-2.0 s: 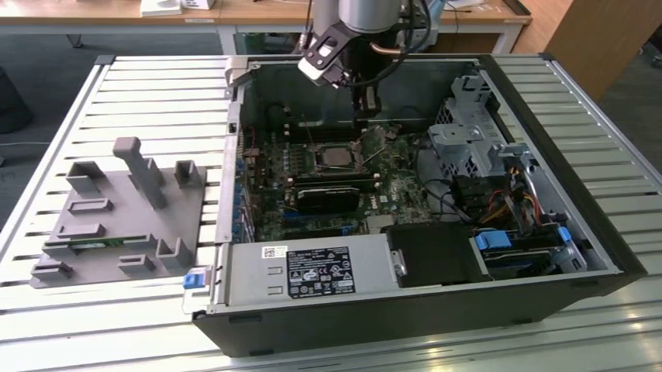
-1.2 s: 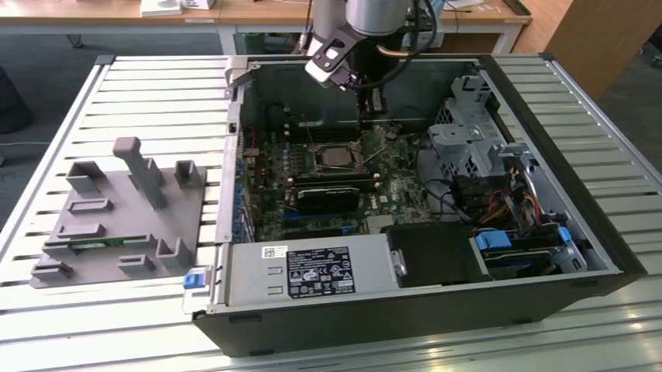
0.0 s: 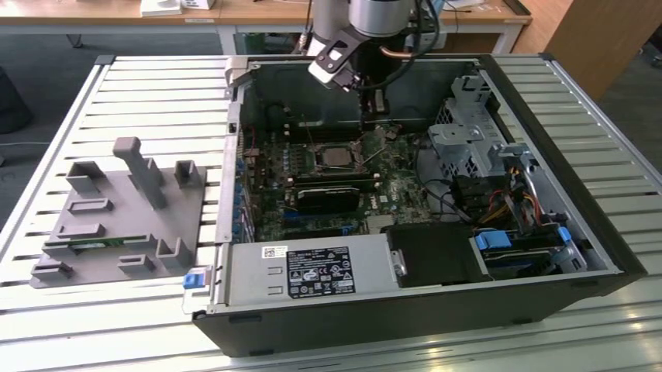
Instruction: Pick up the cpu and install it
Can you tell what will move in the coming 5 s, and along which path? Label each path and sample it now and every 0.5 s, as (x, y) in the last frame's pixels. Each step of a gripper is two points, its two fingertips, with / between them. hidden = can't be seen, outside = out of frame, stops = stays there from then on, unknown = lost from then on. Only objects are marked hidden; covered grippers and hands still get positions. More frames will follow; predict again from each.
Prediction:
gripper: (368, 142)/(368, 142) (369, 142)/(369, 142) (372, 142)/(372, 142) (378, 143)/(378, 142) (382, 143)/(382, 142) (386, 142)/(385, 142) (389, 141)/(389, 141) (393, 141)/(393, 141) (393, 143)/(393, 142) stops

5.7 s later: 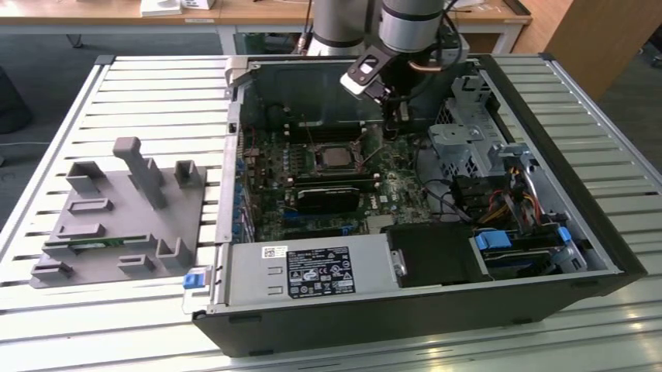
gripper: (388, 147)/(388, 147) (387, 147)/(387, 147) (386, 148)/(386, 147) (385, 148)/(385, 147) (384, 148)/(384, 147) (382, 148)/(382, 148) (380, 148)/(380, 148) (378, 148)/(378, 148) (377, 148)/(377, 148) (374, 149)/(374, 148) (372, 149)/(372, 149)

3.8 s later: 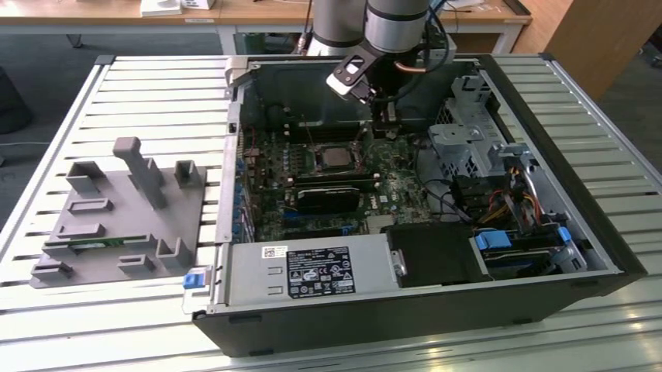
metal CPU socket lever: (366, 152) (365, 152) (364, 151) (362, 151) (361, 151) (360, 151) (359, 151) (357, 151) (355, 152) (352, 152) (349, 154)
gripper: (378, 148)/(378, 148) (376, 148)/(376, 148) (372, 149)/(372, 148) (371, 149)/(371, 149) (370, 149)/(370, 149) (369, 149)/(369, 149) (366, 150)/(366, 150) (364, 151)/(364, 151) (359, 154)/(359, 154) (351, 155)/(351, 155) (345, 157)/(345, 157)

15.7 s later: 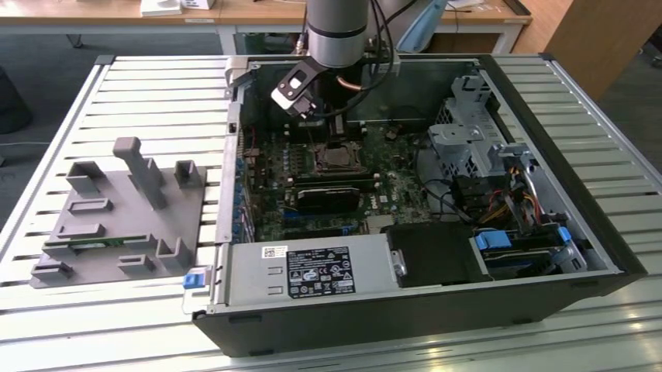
gripper: (334, 160)/(334, 159) (334, 159)/(334, 159) (334, 159)/(334, 158) (335, 157)/(335, 157) (335, 154)/(335, 154) (335, 148)/(335, 148) (336, 142)/(335, 141) stops

